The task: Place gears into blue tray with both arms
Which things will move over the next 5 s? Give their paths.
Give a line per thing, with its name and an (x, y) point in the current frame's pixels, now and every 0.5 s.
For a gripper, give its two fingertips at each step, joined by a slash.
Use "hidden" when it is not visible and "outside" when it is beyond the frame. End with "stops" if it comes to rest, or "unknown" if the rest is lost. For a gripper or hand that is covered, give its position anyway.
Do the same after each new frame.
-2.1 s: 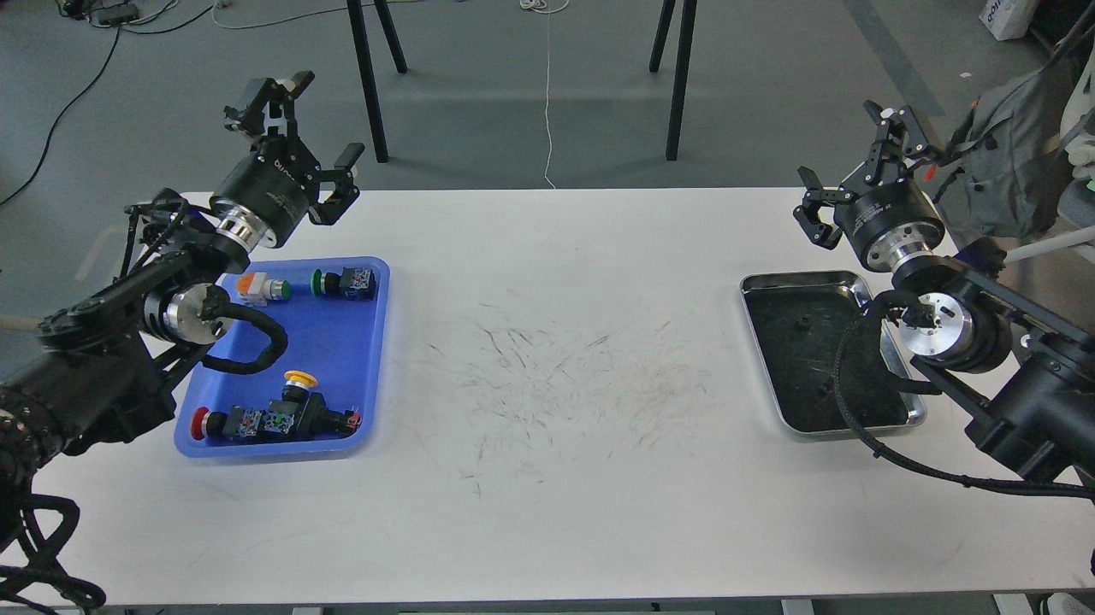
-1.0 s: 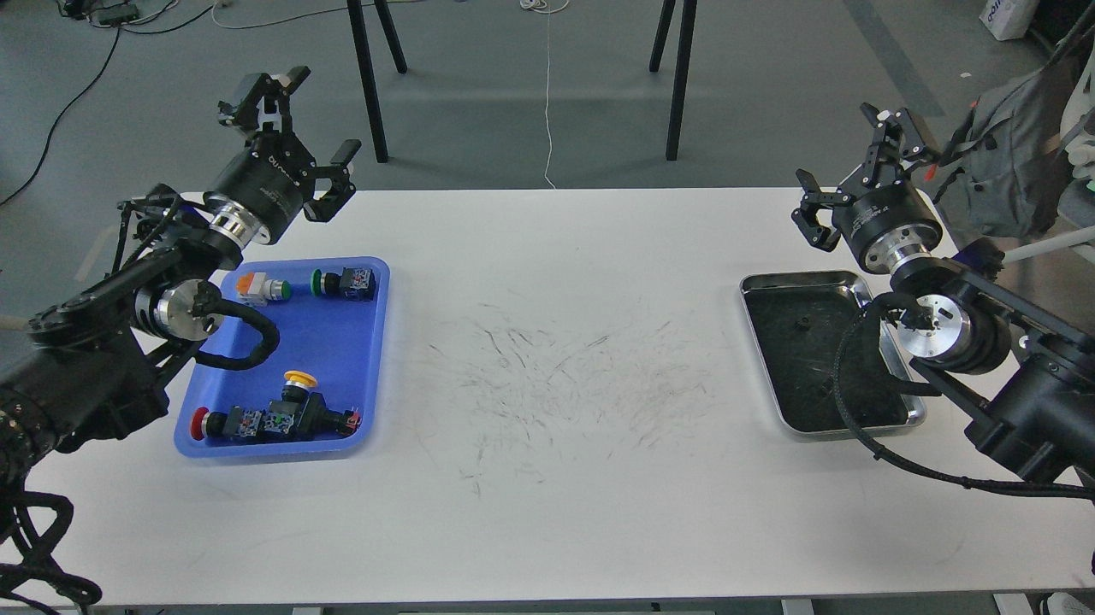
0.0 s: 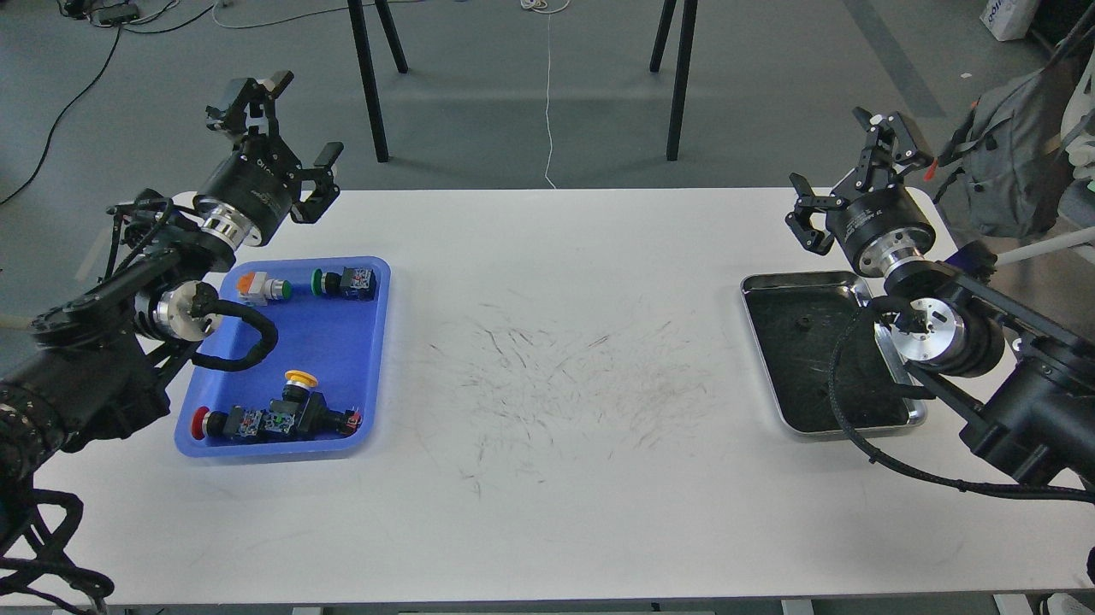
robot's left gripper: (285, 79)/(331, 143) (312, 96)/(347, 161) (330, 108)/(362, 172) (326, 102)/(358, 167) (331, 110)/(362, 174) (325, 107)/(357, 171) (318, 103)/(351, 168) (306, 101)/(340, 166) stops
robot's right gripper: (856, 112)/(797, 171) (852, 116)/(793, 175) (853, 113)/(794, 172) (851, 116)/(792, 175) (865, 108)/(803, 167) (891, 113)/(849, 184) (828, 164)/(850, 223) (804, 258)/(860, 278) (789, 288)/(849, 288) (790, 316)/(847, 312) (789, 322)/(828, 319)

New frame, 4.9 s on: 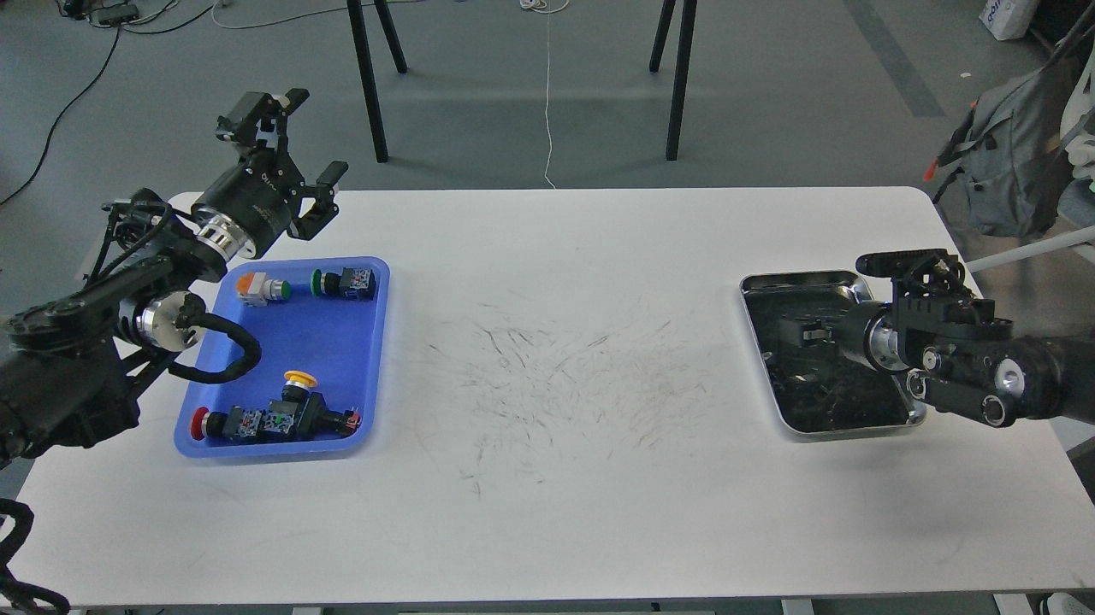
small black gear: (804, 321) (799, 325) (789, 325) (779, 316) (729, 250) (550, 265) (487, 359) (483, 399) (489, 403) stops
robot's left gripper: (299, 96)/(336, 162) (299, 101)/(335, 167) (299, 104)/(334, 169) (299, 109)/(335, 173) (283, 107)/(321, 173) (265, 106)/(303, 173) (256, 100)/(296, 168) (254, 104)/(294, 171) (242, 107)/(282, 173) stops
robot's right gripper: (788, 322)/(832, 319) (791, 321)/(810, 319) (789, 326)/(793, 325) (776, 315)/(777, 315) (728, 249)/(729, 249) (555, 259)/(556, 259) (486, 362)/(487, 362) (483, 400)/(483, 400) (487, 405)/(490, 401) (486, 419)/(499, 402) (485, 422)/(503, 397)

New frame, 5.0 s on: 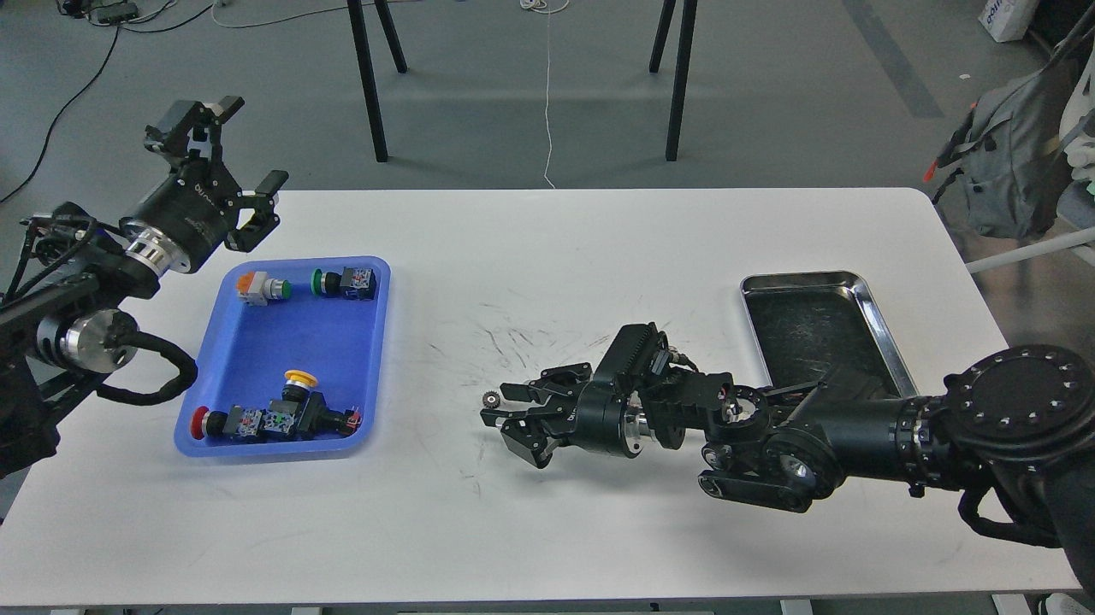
robot's left gripper: (234, 105)/(275, 172) (243, 95)/(289, 162) (294, 106)/(340, 174) (369, 189)/(378, 252) (314, 125)/(350, 198) (365, 206)/(377, 274) (363, 277)/(346, 321) (357, 316)/(331, 347) (407, 356)/(370, 344) (453, 395)/(418, 359) (517, 436)/(483, 394)
robot's right gripper: (485, 422)/(503, 397) (489, 362)/(513, 338) (544, 221)/(578, 216) (650, 134)/(676, 152) (680, 134)/(702, 158) (710, 123)/(729, 153) (719, 127)/(736, 158) (738, 124)/(753, 161) (801, 123)/(797, 176) (835, 114)/(816, 174) (840, 114)/(816, 174)

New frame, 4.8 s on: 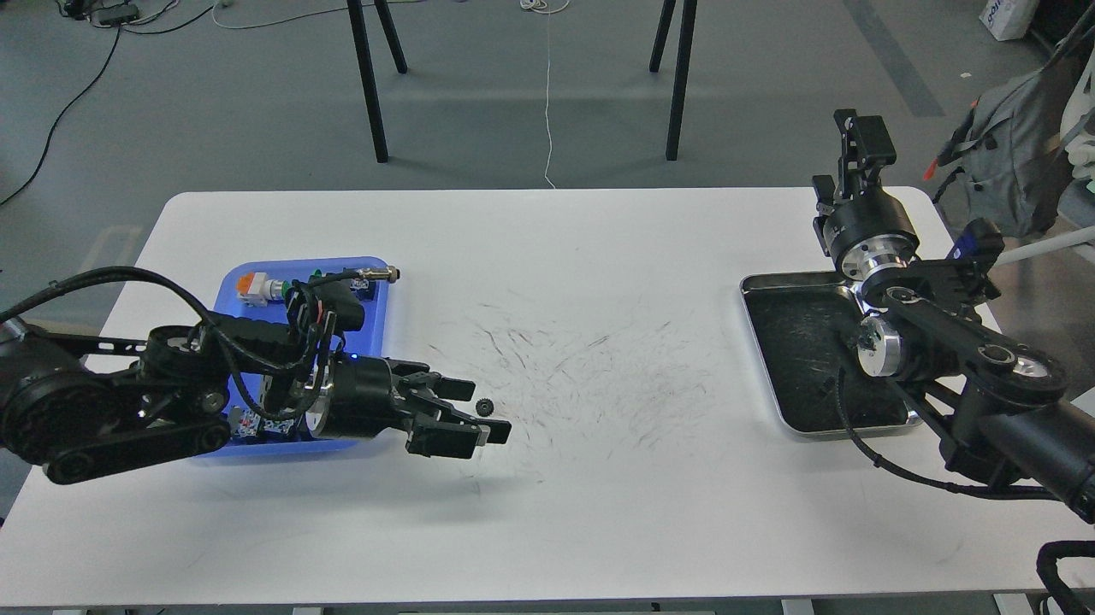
robot's left gripper: (503, 431)/(470, 392) (531, 429)/(498, 385) (499, 429)/(475, 372) (511, 427)/(491, 377) (501, 428)/(482, 385) (493, 431)/(478, 398) (496, 431)/(484, 404) (495, 431)/(487, 413) (494, 432)/(488, 417) (491, 420)/(486, 408) (487, 409)/(481, 398)

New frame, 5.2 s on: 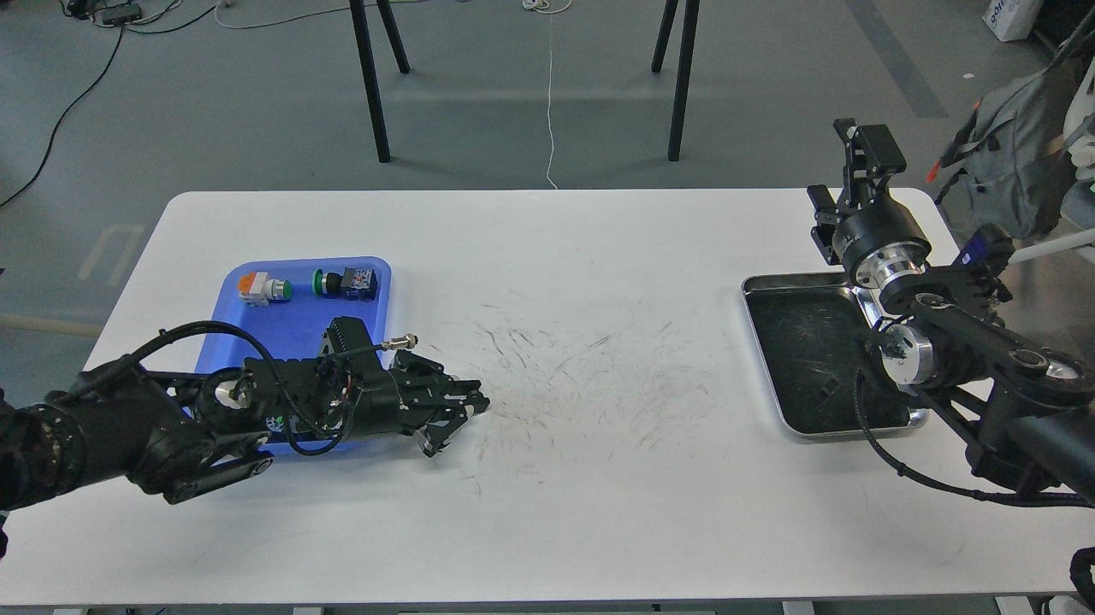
small black gear: (477, 398) (415, 353) (352, 307) (295, 295) (288, 308) (283, 320) (280, 325) (281, 330) (284, 342) stops
robot's left gripper: (483, 402)/(477, 391) (464, 330)/(458, 319) (371, 262)/(366, 257) (302, 295)/(296, 291) (287, 312)/(281, 308) (286, 322)/(280, 318) (284, 325)/(276, 320) (288, 330)/(268, 318) (281, 321)/(254, 308) (228, 125)/(188, 142) (226, 20)/(237, 88)
robot's right gripper: (839, 122)/(813, 183) (836, 121)/(811, 182) (835, 121)/(809, 181) (834, 119)/(808, 179) (834, 118)/(808, 179) (837, 114)/(809, 174) (834, 116)/(806, 177) (831, 116)/(804, 177) (832, 115)/(805, 176) (835, 109)/(807, 171) (848, 148)/(828, 211)

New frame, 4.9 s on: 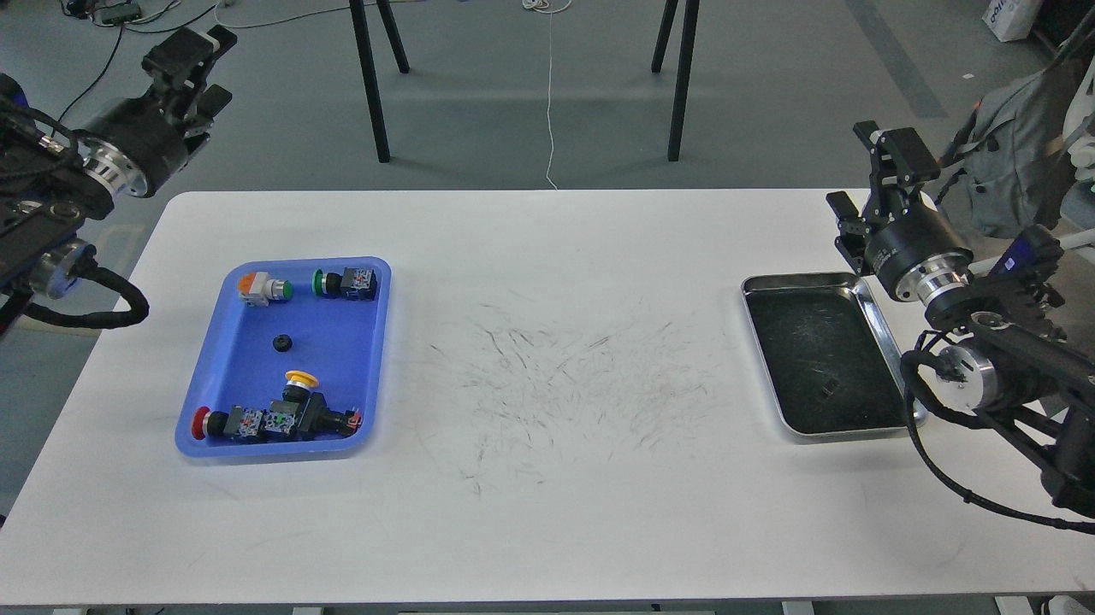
small black gear: (826, 386) (826, 386) (826, 386) (826, 386) (826, 386) (826, 386) (826, 386) (826, 386) (809, 352) (793, 307) (661, 264)
robot's left gripper: (220, 32)/(217, 93) (293, 31)/(311, 101) (336, 51)/(358, 119) (334, 50)/(356, 117) (329, 51)/(351, 119) (326, 52)/(348, 120) (324, 56)/(346, 123) (323, 56)/(345, 124) (323, 57)/(345, 124) (318, 58)/(340, 125) (298, 54)/(321, 122)
robot's right gripper: (858, 126)/(831, 189) (862, 224)/(867, 281) (862, 306)/(903, 338) (853, 358)/(911, 351) (826, 378)/(879, 357) (817, 388)/(859, 366) (819, 391)/(847, 376) (828, 390)/(833, 388) (823, 382)/(824, 382) (796, 315)/(797, 314) (659, 263)/(660, 263)

